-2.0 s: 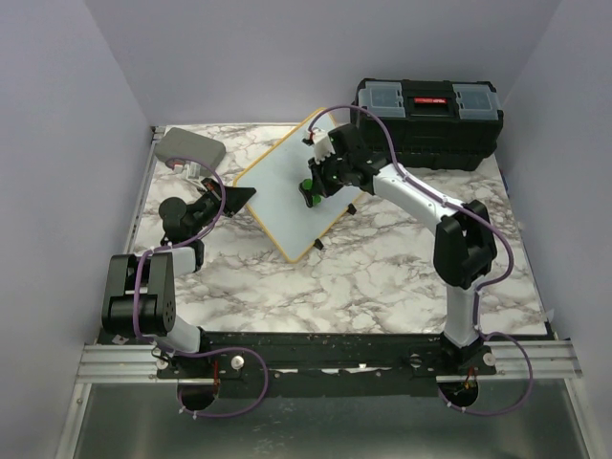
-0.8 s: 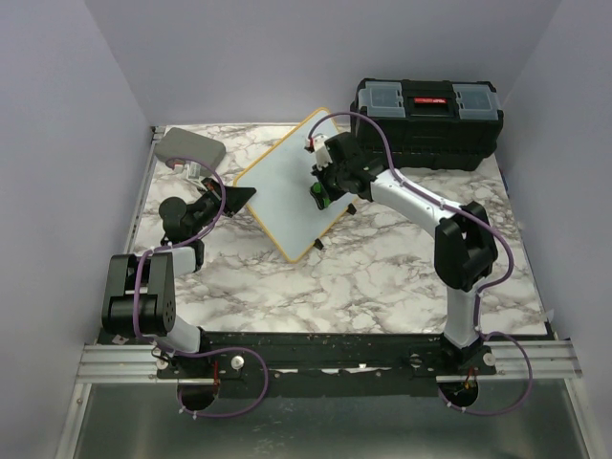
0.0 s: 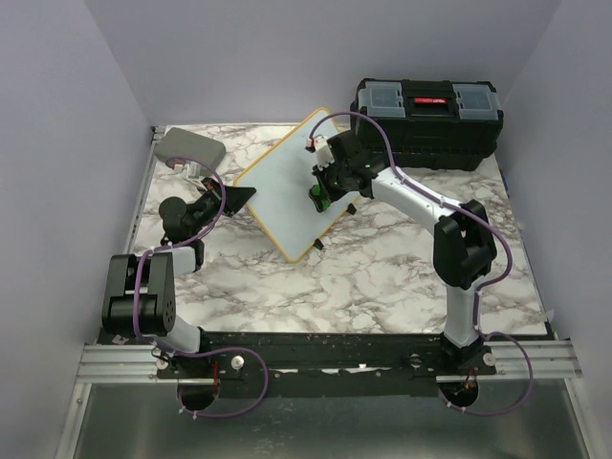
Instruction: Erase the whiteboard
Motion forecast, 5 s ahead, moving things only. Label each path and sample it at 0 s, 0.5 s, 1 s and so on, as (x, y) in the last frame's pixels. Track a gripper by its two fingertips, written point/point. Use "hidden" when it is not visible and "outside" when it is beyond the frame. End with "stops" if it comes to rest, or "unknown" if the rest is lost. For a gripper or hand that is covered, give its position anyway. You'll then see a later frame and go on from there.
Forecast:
green and black eraser: (319, 198) (319, 193) (321, 189) (321, 193) (326, 190) (323, 190) (323, 184) (321, 177) (321, 179) (323, 178) (327, 179)
robot's right gripper: (323, 195)/(323, 195) (322, 191)/(322, 190) (322, 189)/(322, 188) (325, 190)/(325, 190) (326, 190)/(326, 190) (327, 188)/(327, 187) (326, 182)/(327, 182) (325, 174)/(326, 174) (321, 179)/(321, 178) (325, 176)/(325, 176) (329, 176)/(330, 176)

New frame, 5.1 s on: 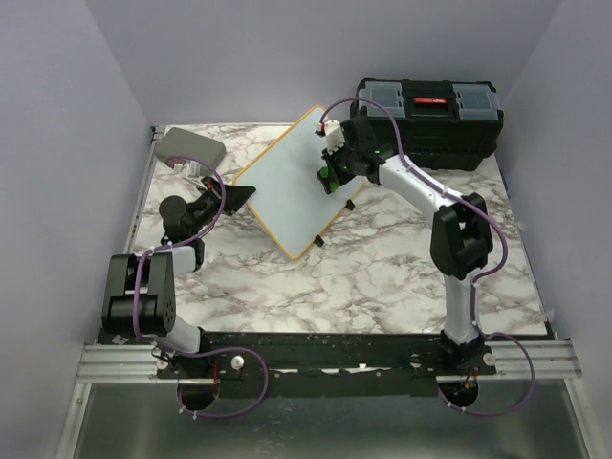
green and black eraser: (328, 180) (322, 183) (323, 182) (324, 182) (321, 166) (325, 165) (331, 173) (334, 165) (327, 172) (335, 169) (335, 170)
robot's right gripper: (328, 179)/(328, 179) (326, 180)/(326, 180) (325, 181)/(325, 181) (325, 179)/(326, 179) (319, 161)/(320, 161) (333, 156)/(333, 156) (332, 172)/(332, 171) (335, 164)/(336, 164) (330, 171)/(330, 170) (338, 165)/(339, 164) (336, 171)/(336, 170)

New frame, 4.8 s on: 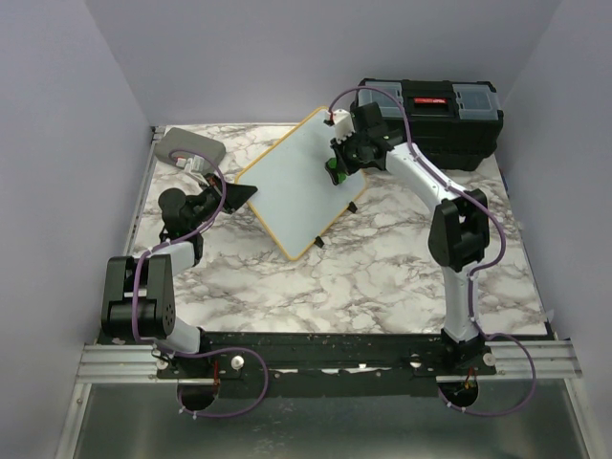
green and black eraser: (336, 171) (334, 167) (334, 166) (336, 169) (335, 165) (334, 164) (334, 164) (331, 152) (332, 153) (334, 156) (335, 160)
robot's right gripper: (336, 170)/(336, 170) (335, 168)/(336, 168) (333, 159)/(334, 159) (337, 169)/(338, 169) (333, 158)/(334, 158) (336, 169)/(336, 169) (333, 162)/(334, 162) (334, 148)/(334, 148) (334, 150)/(335, 150) (336, 155)/(336, 155) (334, 160)/(334, 159)

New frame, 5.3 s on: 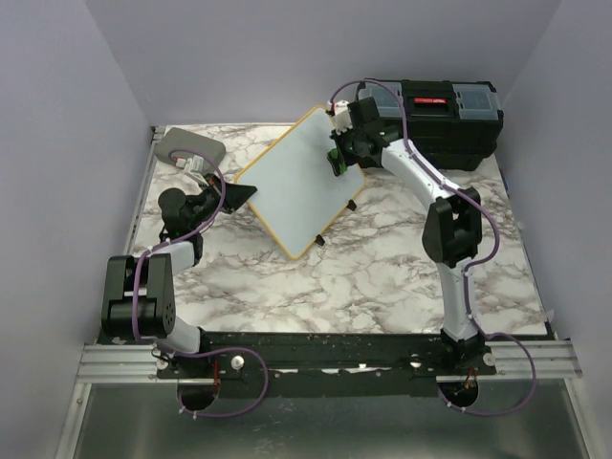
green and black eraser: (337, 162) (340, 163) (339, 166) (339, 166) (338, 171) (346, 169) (343, 174) (344, 173) (342, 180) (348, 167) (346, 154)
robot's right gripper: (340, 160)/(340, 160) (339, 163)/(341, 162) (338, 166)/(339, 165) (341, 165)/(342, 165) (337, 171)/(337, 171) (349, 167)/(350, 167) (344, 174)/(344, 174) (345, 172)/(346, 172) (345, 179)/(345, 179) (350, 166)/(351, 166) (347, 154)/(347, 153)

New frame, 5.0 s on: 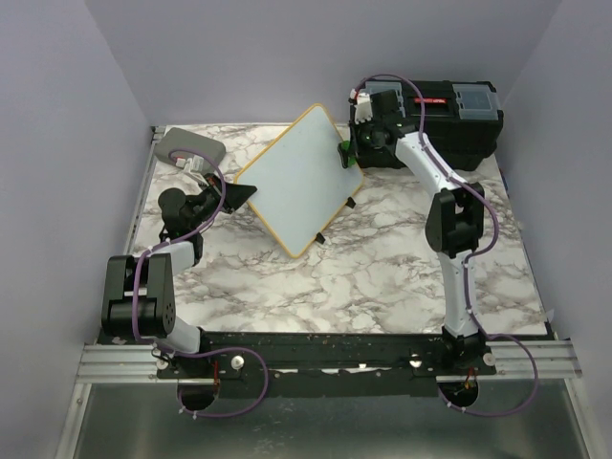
green and black eraser: (346, 154) (345, 152) (344, 149) (343, 148) (344, 150) (345, 152) (347, 155) (346, 171) (342, 180) (343, 166) (345, 149)
robot's right gripper: (347, 154)/(347, 153) (345, 163)/(345, 163) (348, 148)/(348, 147) (342, 152)/(342, 152) (351, 152)/(351, 152) (335, 153)/(335, 153) (346, 146)/(346, 145) (347, 171)/(348, 171) (343, 182)/(344, 182) (341, 138)/(342, 138) (346, 150)/(347, 149)

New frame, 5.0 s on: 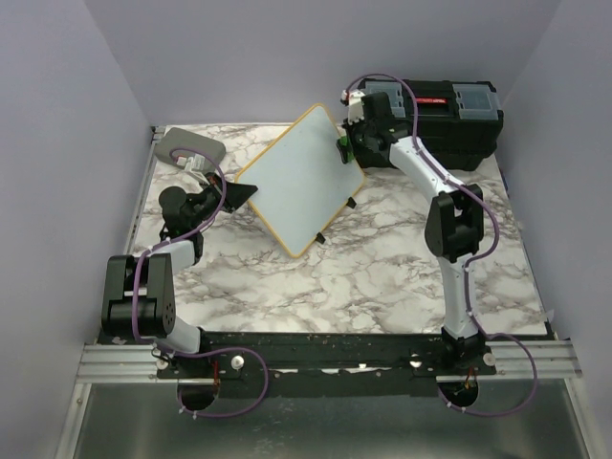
green and black eraser: (345, 149) (341, 178) (319, 202) (330, 183) (333, 165) (325, 152) (317, 139) (302, 144) (276, 150) (312, 133) (329, 137)
robot's right gripper: (346, 149)/(346, 149) (348, 181)/(348, 181) (319, 201)/(320, 201) (334, 181)/(335, 181) (330, 168)/(330, 168) (274, 186)/(275, 186) (308, 139)/(308, 138) (296, 160)/(296, 160) (275, 154)/(275, 153) (319, 127)/(319, 126) (329, 142)/(330, 142)

